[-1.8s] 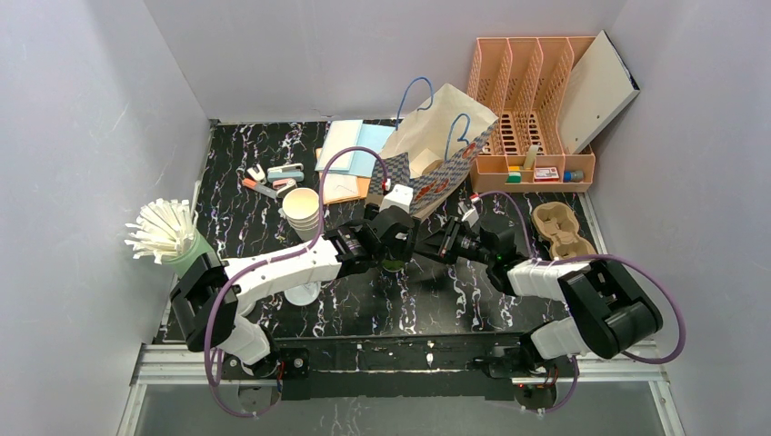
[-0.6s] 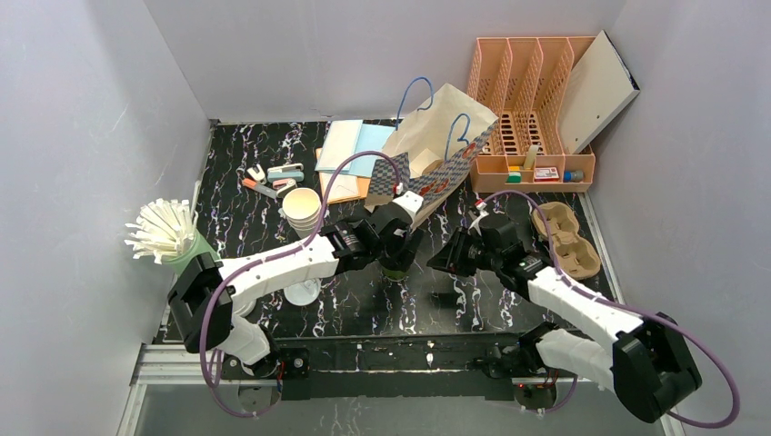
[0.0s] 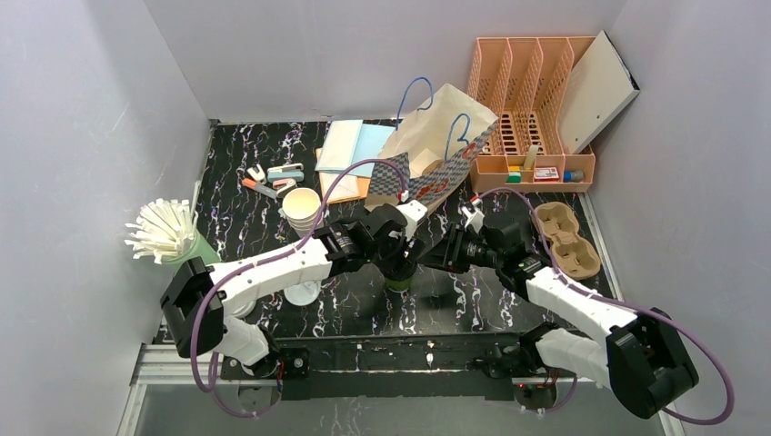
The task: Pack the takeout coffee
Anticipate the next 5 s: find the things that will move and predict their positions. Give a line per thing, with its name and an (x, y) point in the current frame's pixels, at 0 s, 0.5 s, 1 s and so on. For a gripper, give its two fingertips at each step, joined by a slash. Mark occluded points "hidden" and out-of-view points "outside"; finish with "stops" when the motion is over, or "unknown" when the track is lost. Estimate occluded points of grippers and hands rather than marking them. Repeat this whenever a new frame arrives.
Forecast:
robot's left gripper: (390, 252)/(411, 269) (391, 254)/(411, 272) (389, 254)/(409, 272) (389, 256)/(410, 274) (387, 254)/(411, 275) (389, 240)/(418, 261) (352, 239)/(371, 243) (351, 260)/(364, 260) (360, 267)/(370, 265) (363, 267)/(372, 266) (354, 252)/(364, 250)
robot's right gripper: (418, 258)/(424, 261) (416, 266)/(420, 268) (414, 267)/(418, 269) (417, 265)/(424, 269) (415, 264)/(422, 268) (413, 258)/(427, 263) (417, 253)/(438, 245) (380, 281)/(400, 257) (384, 278)/(404, 251) (385, 279)/(402, 255) (391, 262)/(413, 242)

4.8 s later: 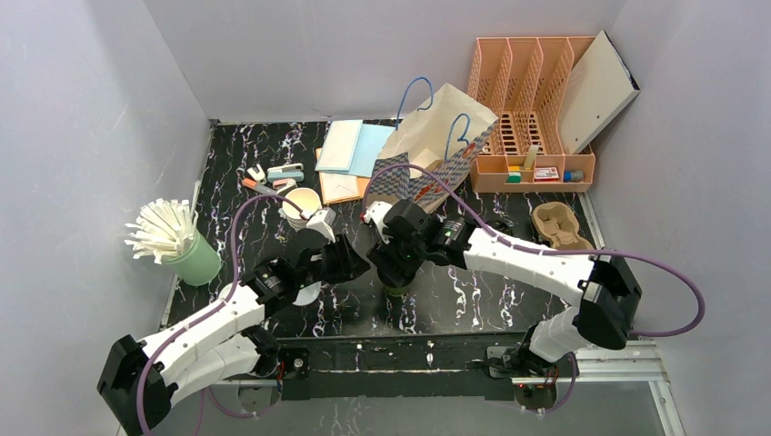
green cup with black lid: (395, 275) (400, 269) (402, 267) (402, 267) (402, 267) (404, 267) (416, 262) (445, 252) (464, 249) stops
robot's left gripper: (359, 265)/(368, 264) (348, 222)/(360, 221) (347, 231)/(360, 229) (343, 233)/(356, 231) (340, 235)/(353, 233) (340, 235)/(354, 233) (344, 198)/(374, 189) (372, 151)/(399, 143) (382, 141)/(406, 139) (386, 132)/(413, 131) (331, 145)/(366, 144)
robot's right gripper: (387, 276)/(406, 252) (415, 220)/(441, 212) (396, 272)/(421, 248) (391, 270)/(415, 244) (390, 273)/(411, 250) (391, 270)/(411, 249) (409, 262)/(433, 245) (445, 249)/(473, 239) (456, 240)/(484, 234) (452, 237)/(485, 233) (447, 216)/(482, 211)

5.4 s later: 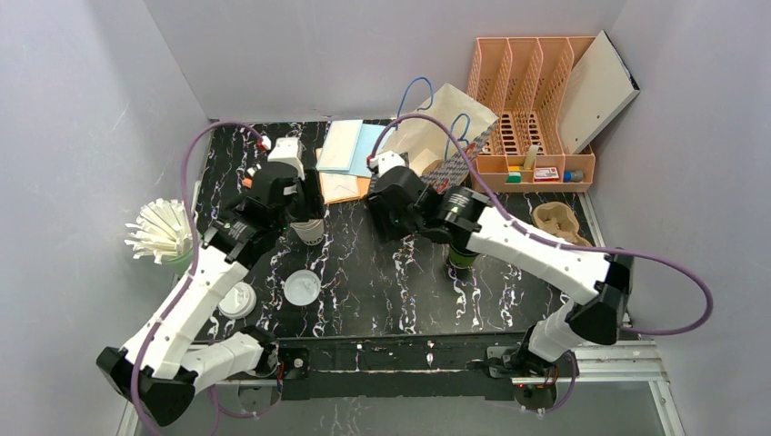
single white paper cup: hidden (302, 210) (302, 210) (302, 210) (304, 210) (305, 211) (306, 211) (307, 209) (312, 207) (326, 203) (363, 231)
robot's left gripper: (300, 198)/(321, 197) (269, 209)/(282, 203) (254, 218)/(263, 204) (270, 221)/(275, 211) (275, 221)/(279, 212) (280, 222)/(284, 210) (282, 221)/(286, 208) (283, 219)/(287, 208) (284, 223)/(288, 211) (276, 215)/(283, 202) (277, 210)/(286, 199)
robot's right gripper: (375, 228)/(393, 220) (314, 195)/(324, 190) (303, 205)/(309, 196) (294, 219)/(296, 209) (296, 221)/(296, 220) (295, 219)/(295, 219) (295, 218)/(295, 218) (296, 214)/(296, 214) (290, 190)/(290, 190) (293, 161)/(293, 161) (348, 211)/(348, 211)

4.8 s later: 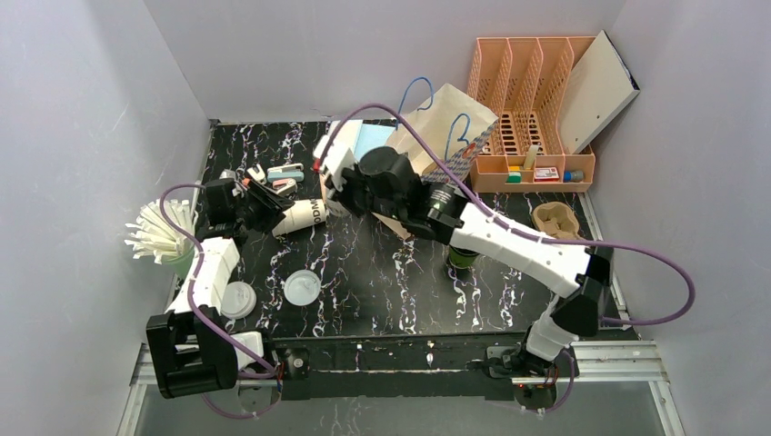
stack of white paper cups: (296, 217) (295, 211) (296, 203) (298, 196) (289, 186) (281, 187) (274, 198) (270, 207) stops
single white paper cup: (336, 200) (395, 266) (405, 275) (406, 276) (406, 279) (405, 281) (400, 271) (390, 260) hidden hidden hidden
robot's left gripper: (284, 213)/(291, 202) (259, 204)/(287, 187) (268, 214)/(295, 198) (284, 198)/(299, 187) (298, 177)/(301, 175) (290, 176)/(294, 175) (286, 204)/(290, 203) (275, 204)/(295, 203) (265, 193)/(295, 190) (292, 223)/(320, 223) (312, 264)/(327, 262)
robot's right gripper: (331, 189)/(331, 189) (390, 262)/(390, 262) (397, 263)/(397, 263) (398, 265)/(398, 265) (398, 267)/(398, 267) (395, 270)/(395, 270) (393, 263)/(393, 263) (381, 252)/(381, 252) (374, 262)/(377, 258) (364, 279)/(378, 258) (371, 262)/(388, 243)

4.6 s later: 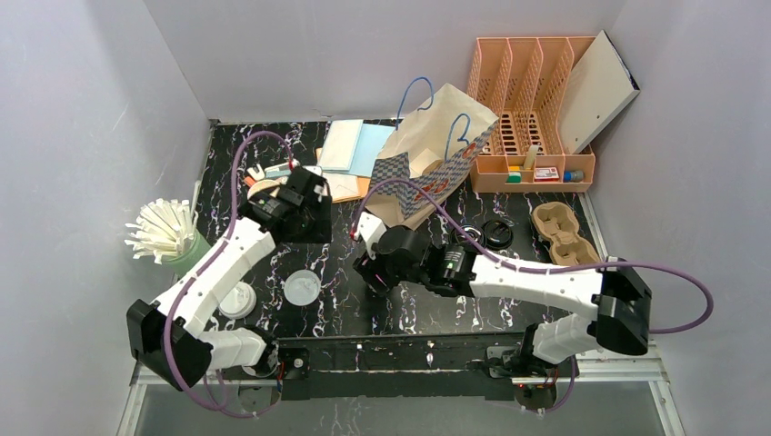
white plastic lid: (302, 287) (302, 287) (303, 285) (314, 272) (334, 239) (357, 224) (372, 210) stops
robot's left gripper: (302, 236)/(324, 237) (311, 270)/(325, 266) (313, 277)/(322, 274) (323, 269)/(325, 269) (343, 233)/(344, 233) (362, 220)/(363, 220) (370, 200)/(370, 199) stops
robot's right gripper: (364, 278)/(378, 258) (373, 262)/(391, 243) (374, 262)/(393, 244) (377, 265)/(396, 247) (370, 277)/(392, 254) (369, 249)/(388, 234) (380, 230)/(389, 222) (377, 216)/(388, 211) (373, 212)/(383, 209) stops

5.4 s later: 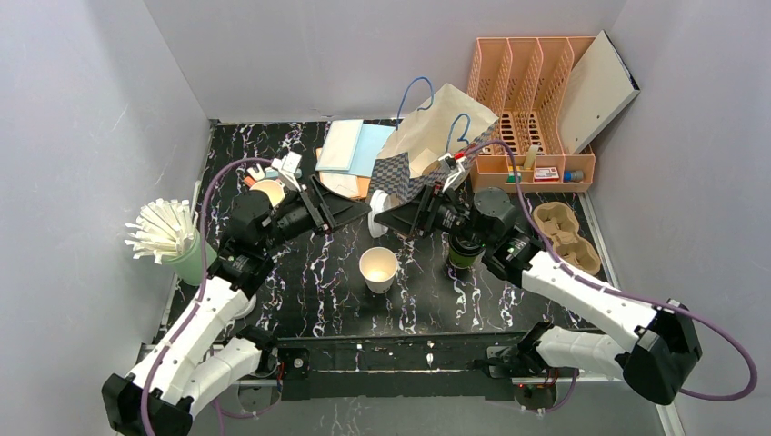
white plastic lid: (378, 214) (388, 237) (387, 250) (386, 261) (383, 263) (380, 264) stops
robot's left gripper: (362, 212)/(370, 206) (339, 225)/(357, 220) (340, 249)/(352, 245) (341, 263)/(349, 259) (347, 261)/(349, 260) (355, 263)/(357, 262) (360, 267)/(362, 267) (351, 266)/(355, 264) (357, 263)/(361, 261) stops
robot's right gripper: (376, 215)/(388, 212) (382, 240)/(404, 232) (377, 268)/(401, 252) (376, 267)/(400, 249) (371, 271)/(395, 252) (366, 274)/(389, 254) stops

